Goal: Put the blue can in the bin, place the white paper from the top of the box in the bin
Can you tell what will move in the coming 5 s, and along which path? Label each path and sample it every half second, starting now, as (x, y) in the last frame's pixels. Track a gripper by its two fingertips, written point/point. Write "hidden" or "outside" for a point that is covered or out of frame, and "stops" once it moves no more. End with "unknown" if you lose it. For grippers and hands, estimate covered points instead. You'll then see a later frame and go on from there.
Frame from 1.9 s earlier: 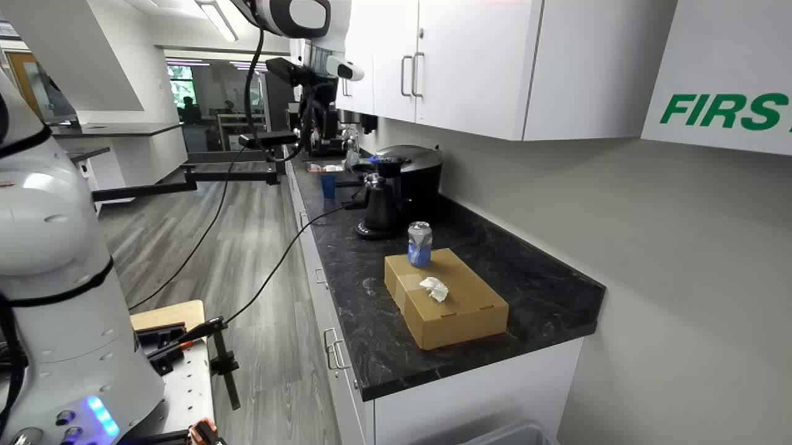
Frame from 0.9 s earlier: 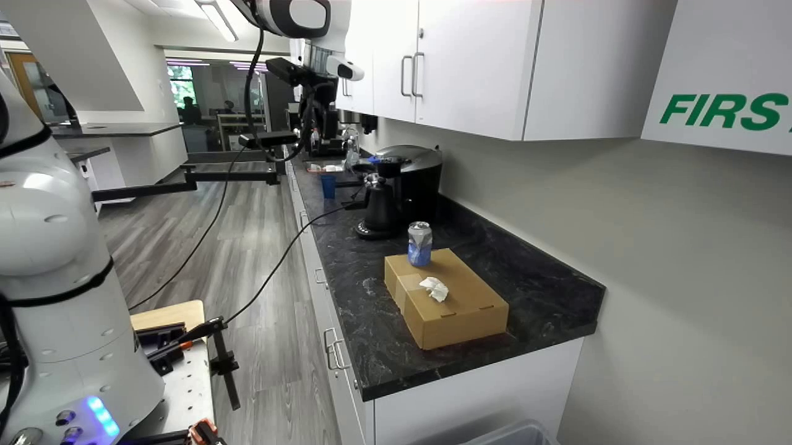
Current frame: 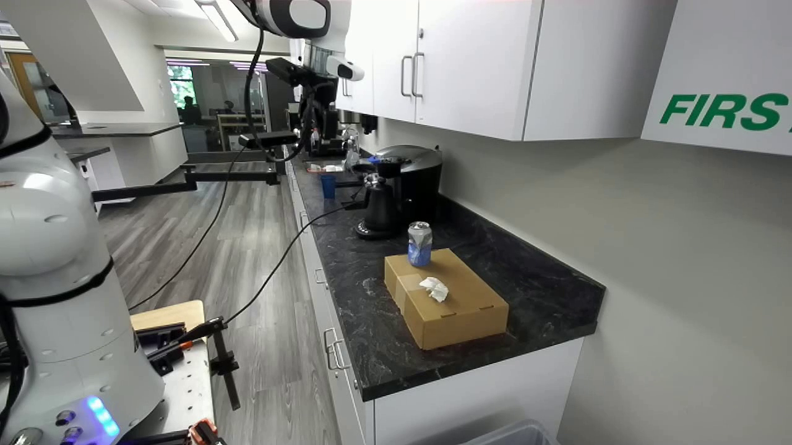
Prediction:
gripper: (321, 153)/(307, 139) (322, 159)/(307, 146) (339, 167)/(319, 155) (359, 177)/(335, 172) (371, 187)/(347, 187) (385, 181)/(363, 187) (387, 182)/(368, 188) (376, 190)/(361, 191) (376, 190)/(361, 191) (388, 205)/(373, 205) (415, 213)/(401, 209)

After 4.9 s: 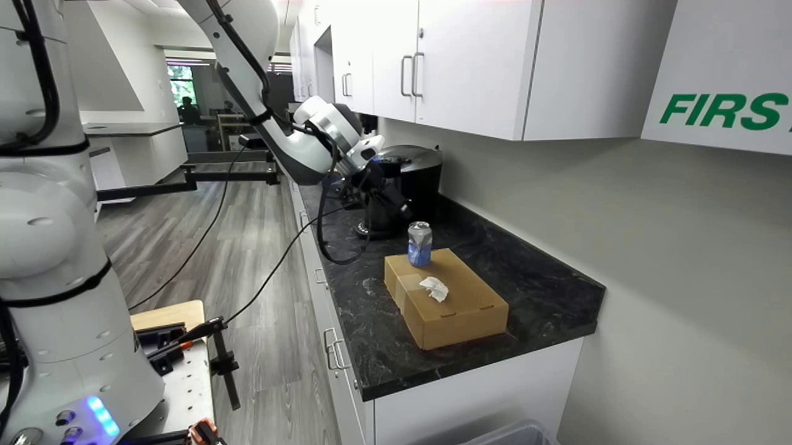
gripper: (408, 216)/(395, 213) (421, 217)/(408, 210) (408, 244)/(398, 229) (409, 243)/(399, 226) (409, 230)/(395, 214) (416, 214)/(398, 202) (432, 197)/(410, 192) (443, 205)/(421, 204) (433, 240)/(414, 236) (431, 248)/(417, 243) (433, 248)/(421, 243)

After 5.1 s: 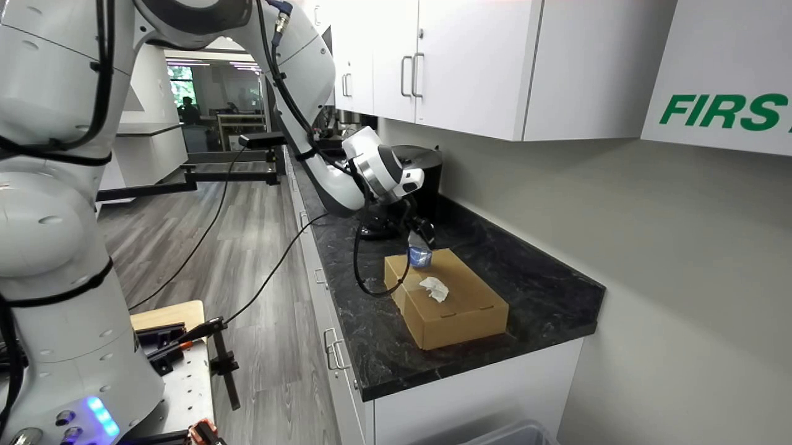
blue and silver can: (421, 245) (409, 237) (410, 234) (418, 234) (425, 231) (425, 221) (428, 211) (438, 204) (457, 209) (482, 214) (507, 222)
gripper: (433, 247)/(421, 242) (420, 240)/(409, 235) (423, 229)/(413, 225) (427, 239)/(421, 236) (431, 235)/(428, 233) (430, 223)/(425, 220) (436, 213)/(432, 211) (442, 201)/(439, 200) (462, 210)/(462, 208) (478, 218)/(483, 215) (500, 219)/(511, 221)

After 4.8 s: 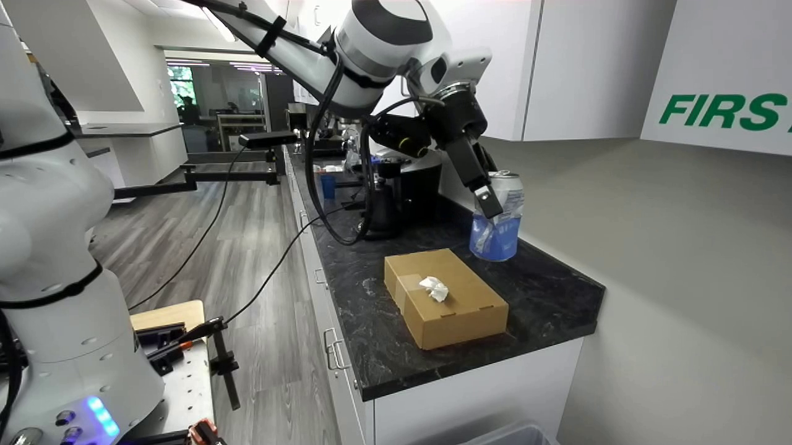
blue and silver can: (497, 216) (521, 230) (545, 244) hidden hidden hidden hidden hidden hidden hidden hidden
gripper: (496, 215)/(504, 216) (515, 229)/(526, 232) (539, 240)/(549, 246) (555, 226)/(572, 239) (520, 239)/(535, 248) (451, 269)/(464, 271) (435, 258)/(440, 262) (406, 246)/(404, 250) (401, 240)/(395, 244) (419, 241)/(407, 245) (412, 257)/(400, 252)

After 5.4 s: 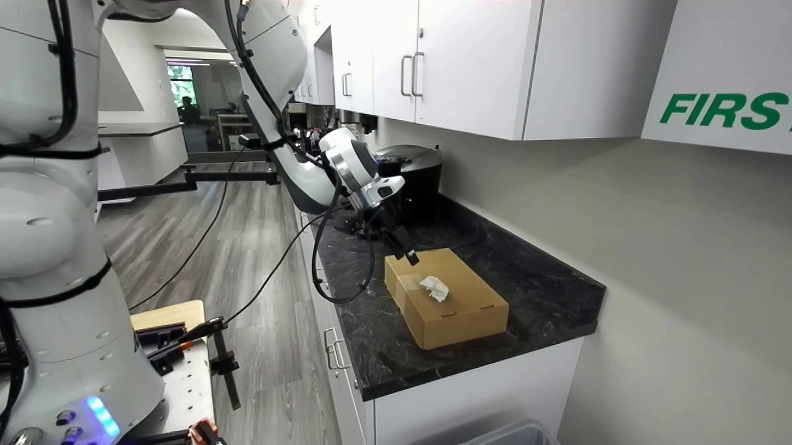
gripper: (415, 262)/(401, 257) (434, 244)/(419, 242) (430, 251)/(419, 245) (416, 254)/(408, 245) (414, 255)/(407, 244) (414, 255)/(407, 244) (413, 264)/(406, 252) (423, 269)/(416, 253) (426, 272)/(416, 254) (427, 282)/(416, 262) (439, 283)/(427, 265)

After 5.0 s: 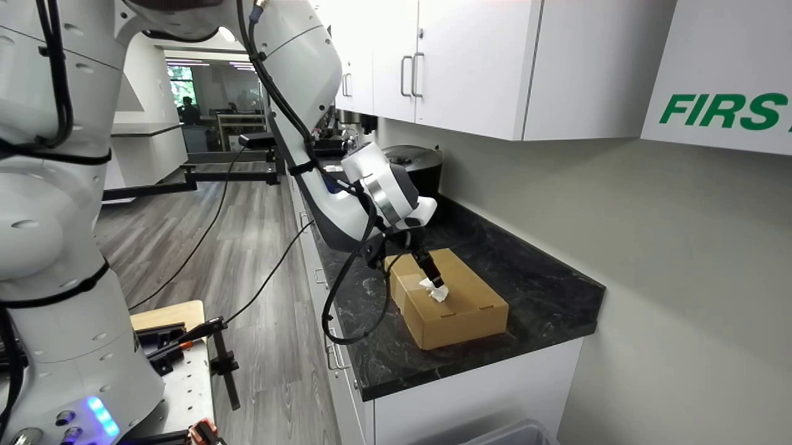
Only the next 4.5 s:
crumpled white paper: (434, 288) (433, 289) (433, 289) (432, 289) (427, 288) (422, 287) (413, 279) (421, 264) (435, 260) (453, 266)
gripper: (439, 283)/(427, 265) (447, 292)/(434, 274) (451, 296)/(441, 282) (451, 294)/(449, 290) (453, 286)/(452, 285) (445, 290)/(444, 289) (432, 286)/(432, 285) (442, 268)/(442, 268) (461, 269)/(461, 268) (483, 276)/(483, 276)

